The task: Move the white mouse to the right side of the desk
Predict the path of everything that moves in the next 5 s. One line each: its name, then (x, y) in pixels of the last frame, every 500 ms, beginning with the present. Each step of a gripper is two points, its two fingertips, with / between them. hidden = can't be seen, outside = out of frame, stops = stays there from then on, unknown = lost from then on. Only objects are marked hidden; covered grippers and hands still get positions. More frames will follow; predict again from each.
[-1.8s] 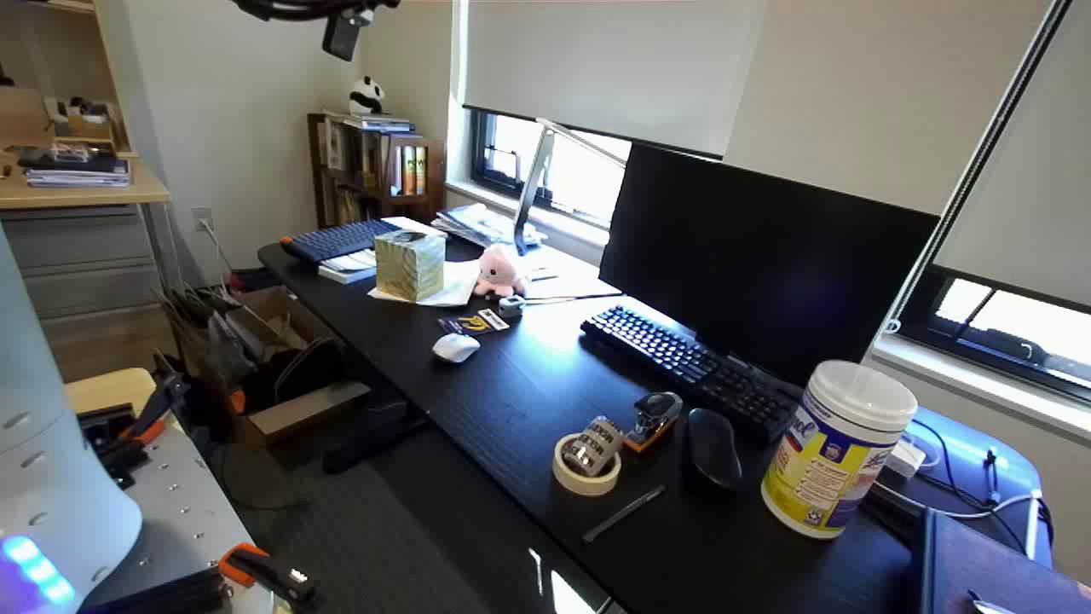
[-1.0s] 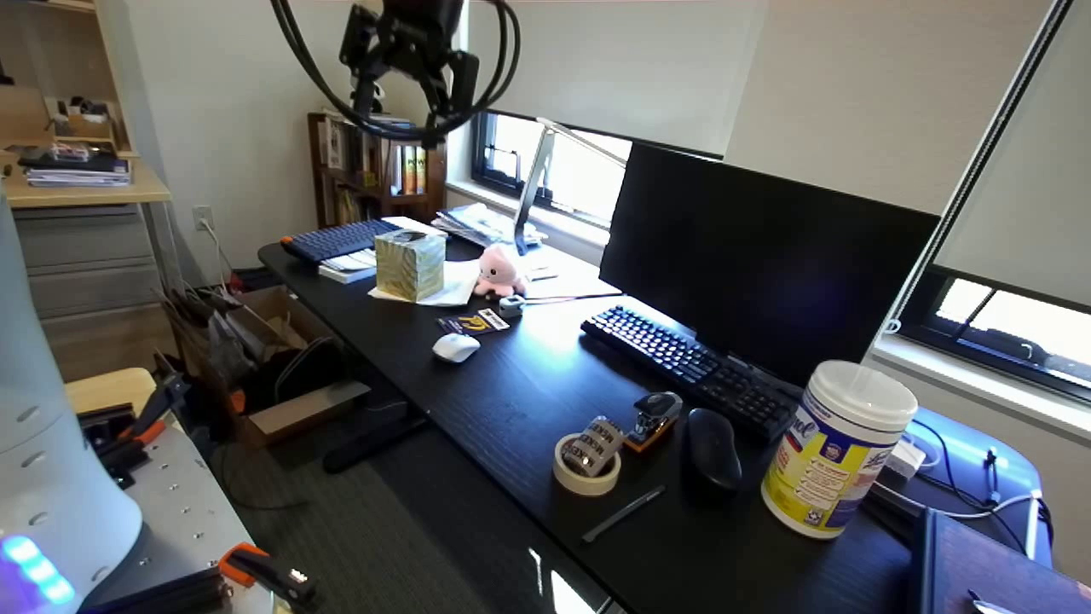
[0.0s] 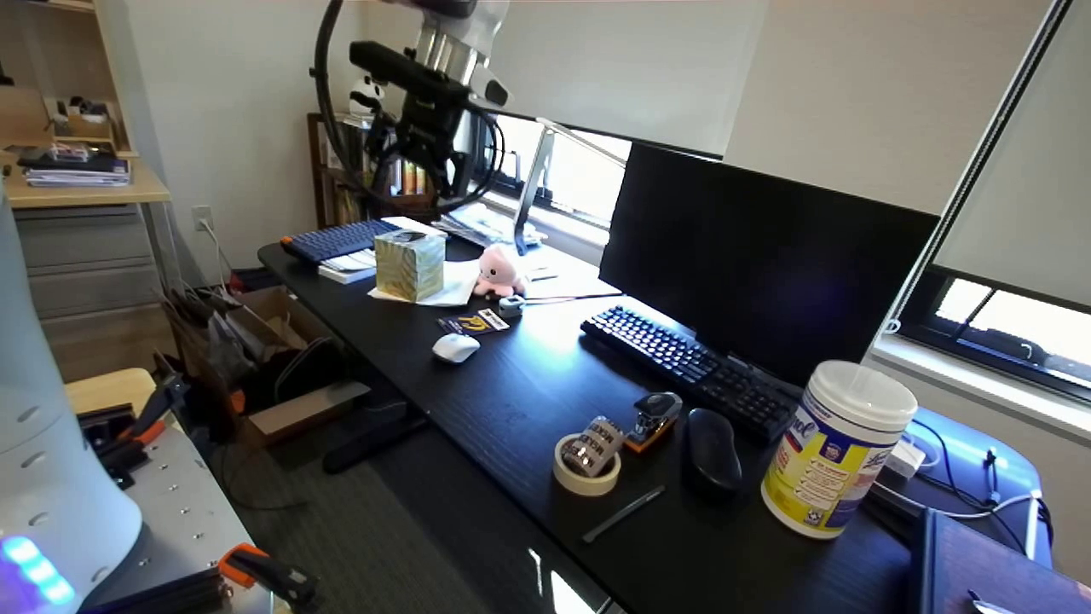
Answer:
white computer mouse: (455, 348) (455, 348) (455, 348) (455, 348) (454, 346) (454, 345) (460, 339) (485, 317) (529, 297) (574, 342) (635, 448)
gripper: (429, 219)/(379, 192) (435, 305)/(401, 283) (443, 327)/(413, 306) (458, 345)/(425, 329) (464, 353)/(432, 337) (461, 355)/(440, 344) (467, 354)/(444, 341) (495, 331)/(472, 313) (530, 313)/(508, 289) (577, 336)/(562, 309) (630, 493)/(624, 449)

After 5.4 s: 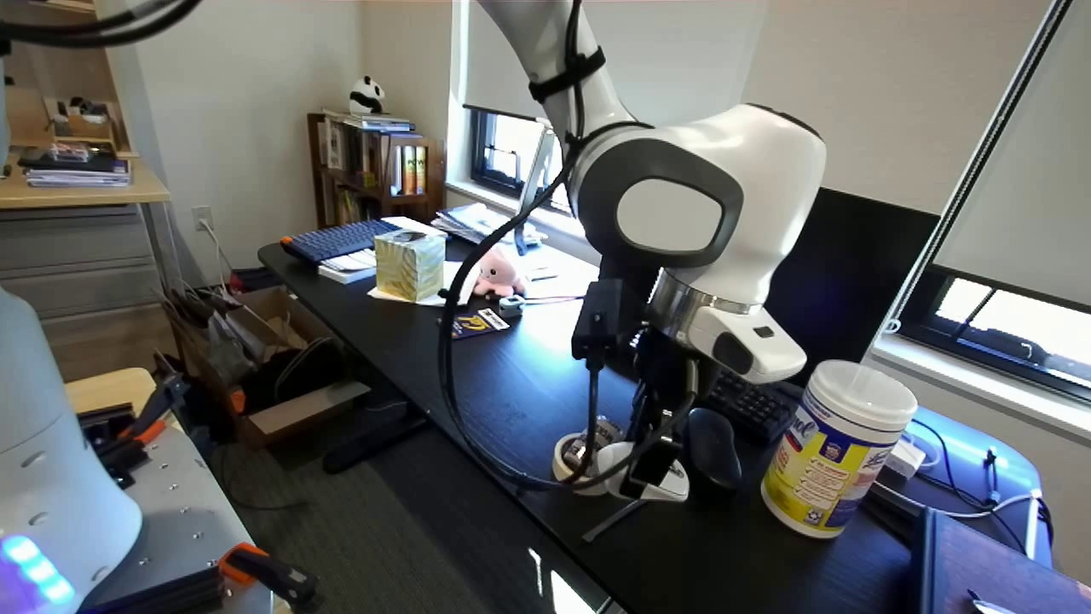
white computer mouse: (641, 472) (644, 501) (686, 540) (701, 547) (701, 547) (703, 552) stops
gripper: (630, 493)/(631, 455) (623, 507)/(640, 480) (653, 548)/(683, 528) (677, 546)/(712, 530) (674, 549)/(703, 528) (680, 558)/(704, 534) (684, 559)/(707, 533) (692, 564)/(725, 526) (773, 512)/(794, 462) (688, 363)/(684, 329) (563, 248)/(552, 227)

